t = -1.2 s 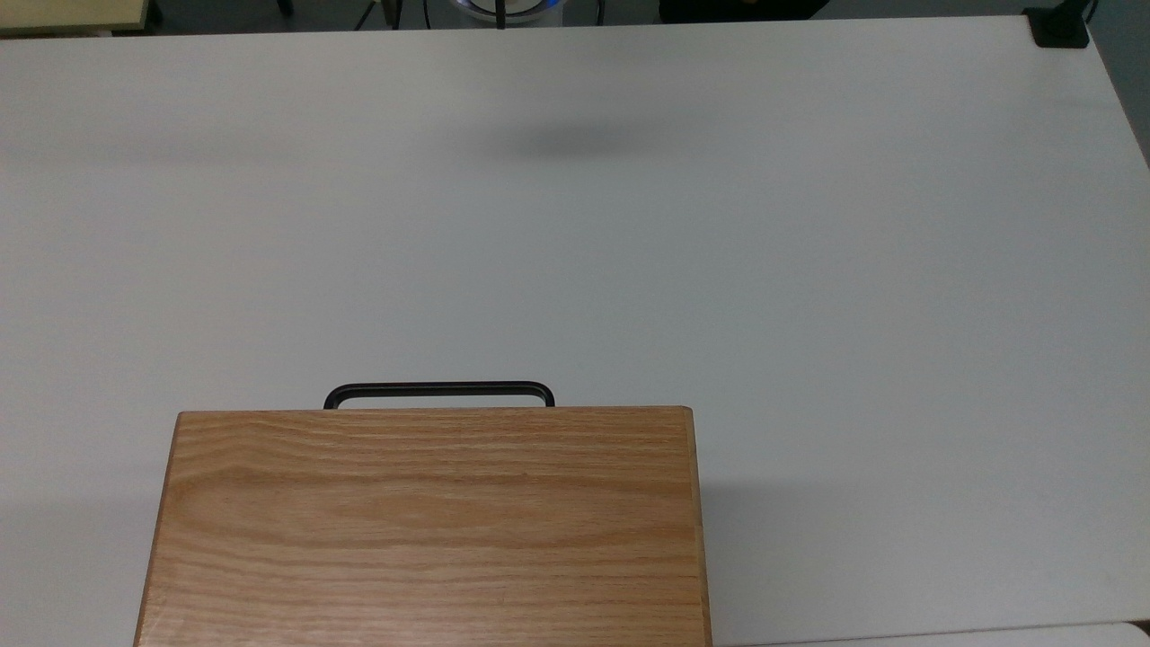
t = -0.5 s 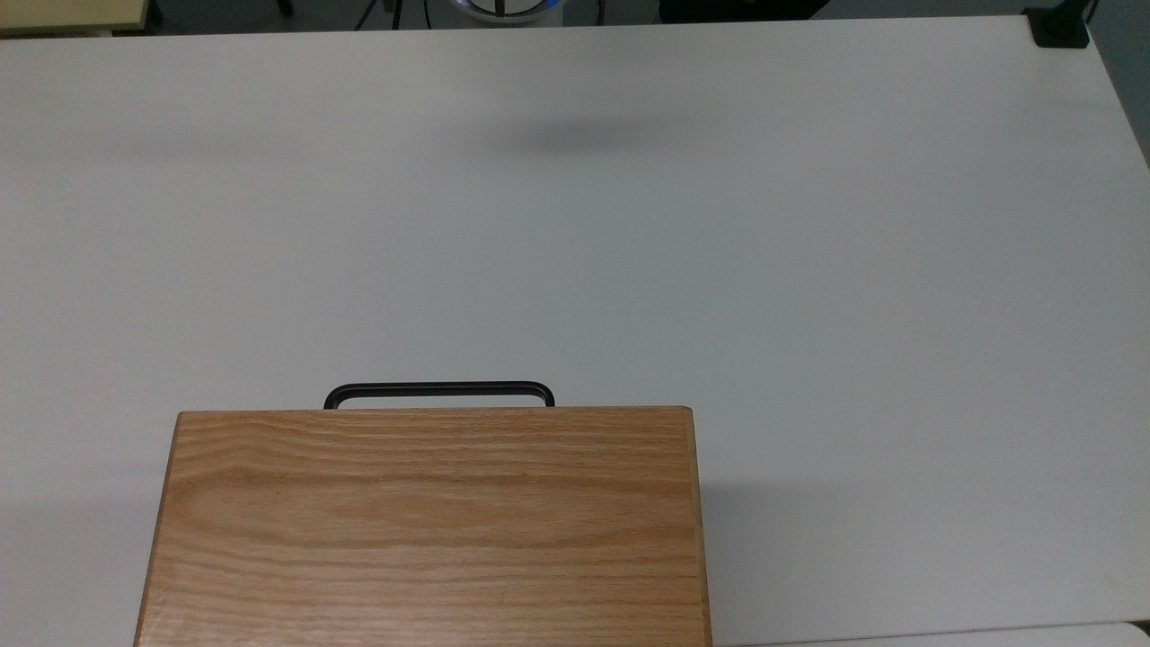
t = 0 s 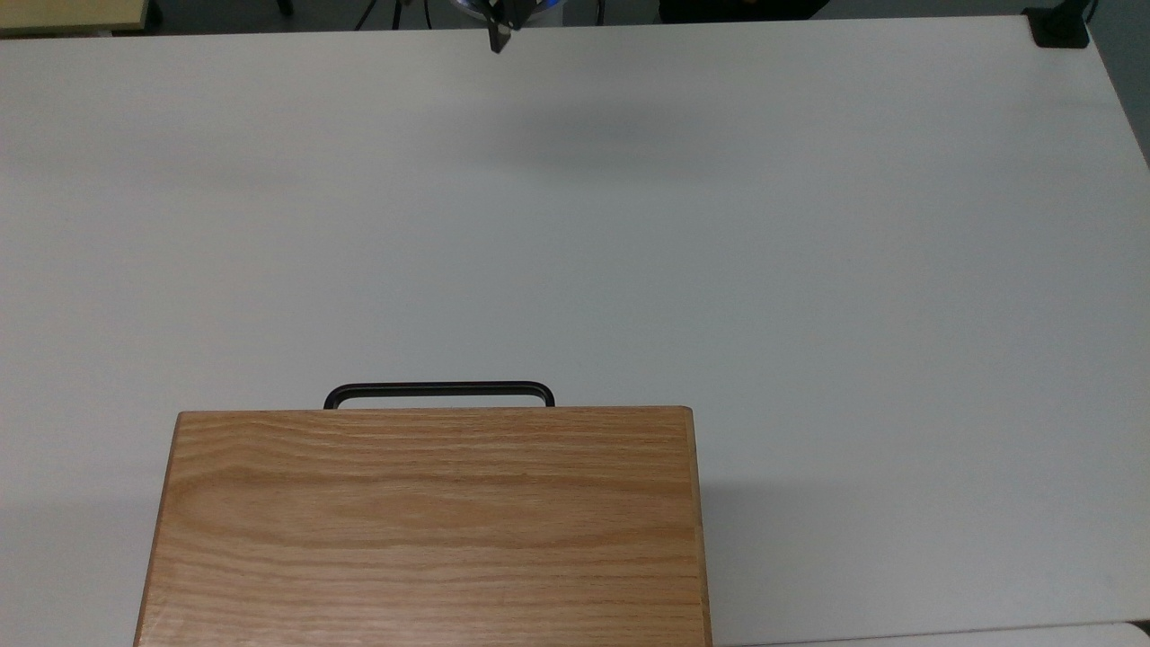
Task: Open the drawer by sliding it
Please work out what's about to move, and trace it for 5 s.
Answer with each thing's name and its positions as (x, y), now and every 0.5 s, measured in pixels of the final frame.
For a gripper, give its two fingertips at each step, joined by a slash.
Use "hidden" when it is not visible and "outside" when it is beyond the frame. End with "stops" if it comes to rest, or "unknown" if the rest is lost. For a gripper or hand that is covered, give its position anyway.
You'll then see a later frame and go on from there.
wooden drawer with black handle: (429, 534) (429, 534) (429, 534) (429, 534) (429, 534) (429, 534) (430, 532) (436, 483) (445, 393) (450, 326) (448, 302)
gripper: (418, 3)/(498, 47) (453, 108)/(487, 168) (450, 224)/(452, 277) (469, 312)/(452, 351) (457, 362)/(438, 392) (447, 392)/(437, 411) (449, 400)/(446, 408) (453, 360)/(450, 367) (460, 265)/(457, 270) (464, 207)/(462, 211) (477, 194)/(471, 207)

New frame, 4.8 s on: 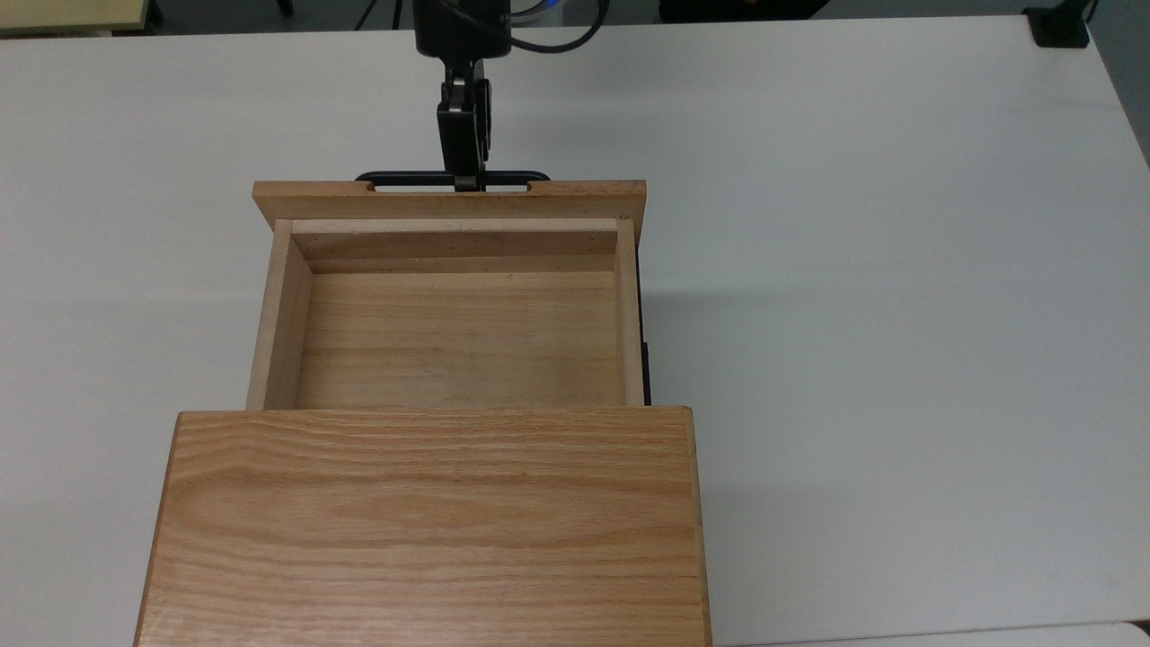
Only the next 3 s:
gripper: (475, 204)/(472, 212) (475, 147)/(457, 178) (465, 75)/(445, 113) (493, 22)/(557, 65) outside outside outside/(512, 5)

